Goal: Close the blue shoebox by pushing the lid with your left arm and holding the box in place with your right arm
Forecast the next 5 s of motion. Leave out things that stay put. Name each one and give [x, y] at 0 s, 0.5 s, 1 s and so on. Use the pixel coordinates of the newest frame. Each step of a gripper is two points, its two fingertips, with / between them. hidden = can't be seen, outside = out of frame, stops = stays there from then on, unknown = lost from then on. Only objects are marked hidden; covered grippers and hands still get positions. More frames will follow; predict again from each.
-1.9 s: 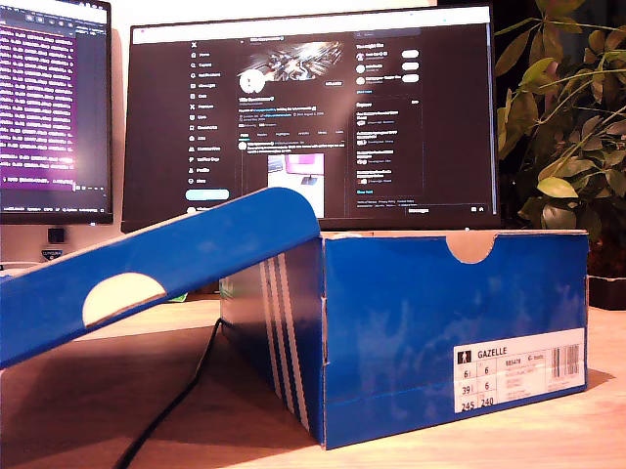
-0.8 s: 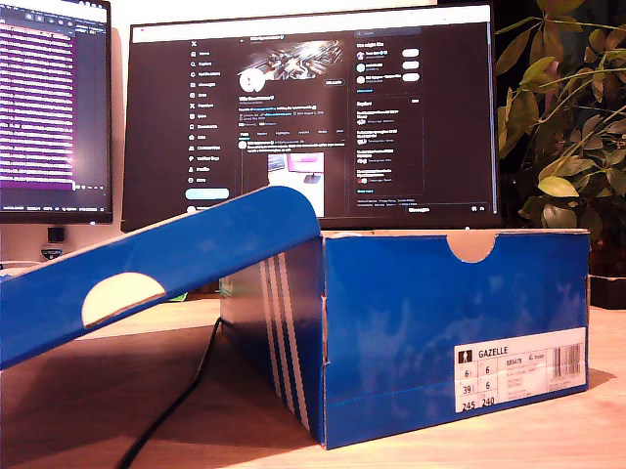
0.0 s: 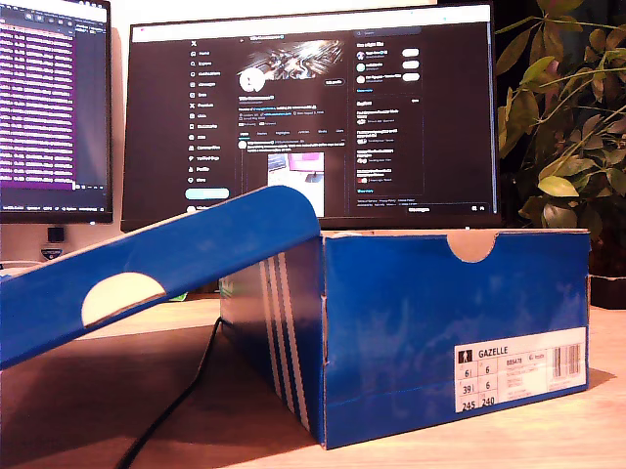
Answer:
blue shoebox lid: [147, 272] [147, 272] [132, 213] [156, 128] [245, 106] [333, 120] [416, 230] [416, 230] [415, 242] [415, 248] [415, 248]
left gripper: outside outside outside [84, 158]/[80, 164] [152, 47]/[149, 54] [296, 38]/[293, 44] [246, 120]/[243, 124] [239, 129]/[235, 132] [235, 132]/[231, 136] [210, 114]/[206, 118] [118, 54]/[114, 59]
right gripper: outside [581, 244]/[587, 248] [499, 266]/[505, 270] [497, 266]/[503, 270] [499, 264]/[505, 268] [538, 219]/[543, 225] [531, 195]/[536, 200] [494, 187]/[499, 193] [485, 202]/[489, 208] [486, 213]/[490, 219] [515, 137]/[520, 143]

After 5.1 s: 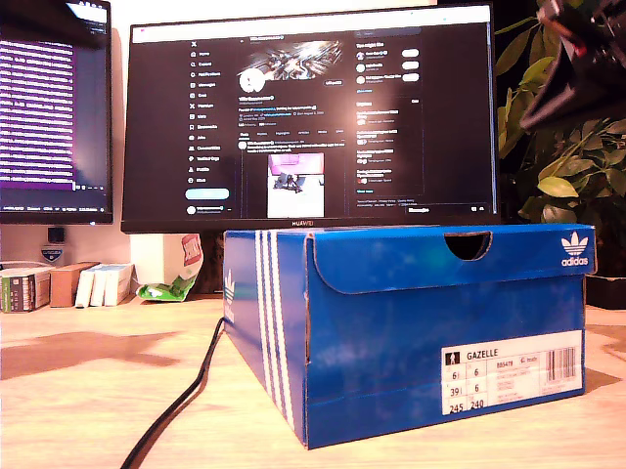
left gripper: [100, 42]/[96, 47] [39, 76]/[35, 81] [24, 96]/[22, 101] outside outside outside outside outside outside outside outside
right gripper: [521, 122]/[526, 128] [604, 149]/[610, 153] outside outside outside outside outside outside outside outside outside

